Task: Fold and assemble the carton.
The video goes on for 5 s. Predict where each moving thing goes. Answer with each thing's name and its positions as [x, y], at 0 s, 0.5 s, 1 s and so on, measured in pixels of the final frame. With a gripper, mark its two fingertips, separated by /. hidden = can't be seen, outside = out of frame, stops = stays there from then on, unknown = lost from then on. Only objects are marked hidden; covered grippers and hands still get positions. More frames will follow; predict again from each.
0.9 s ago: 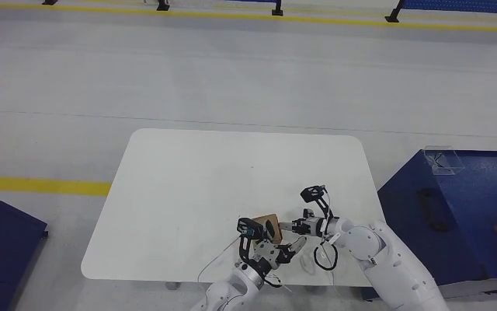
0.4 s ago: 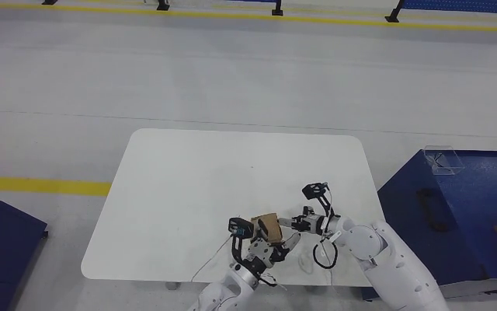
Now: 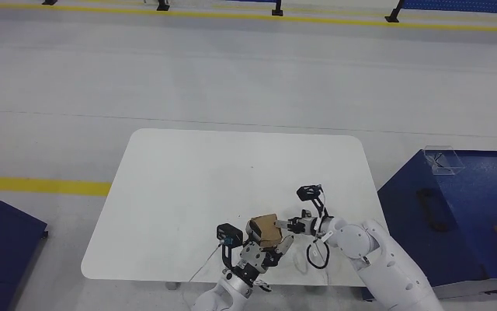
brown cardboard carton: [266, 230] [265, 229] [265, 229] [265, 229] [265, 229] [265, 228] [269, 232] [273, 238] [274, 236] [268, 218] [266, 215]
robot's left gripper: [258, 221]/[295, 238] [258, 221]/[295, 238] [249, 203]/[275, 248] [253, 208]/[270, 255] [255, 208]/[269, 255] [251, 204]/[264, 247] [264, 215]/[270, 238] [268, 221]/[273, 244] [265, 221]/[272, 238] [251, 206]/[265, 214] [242, 186]/[267, 213]
robot's right gripper: [274, 223]/[302, 217] [272, 220]/[301, 215] [284, 210]/[312, 211] [283, 220]/[313, 222] [283, 216]/[314, 221] [280, 218]/[312, 223] [281, 219]/[312, 224] [298, 204]/[321, 217] stops

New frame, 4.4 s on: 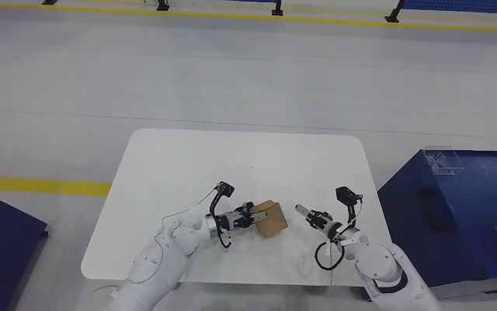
brown cardboard carton: [269, 218] [266, 215] [264, 212] [262, 210] [262, 210] [263, 209] stops
robot's left gripper: [256, 208]/[267, 215] [238, 186]/[262, 210] [269, 195]/[274, 201] [273, 205]/[273, 205] [274, 202]/[274, 202] [273, 199]/[274, 200] [277, 198]/[277, 198] [266, 189]/[288, 218] [262, 187]/[289, 223] stops

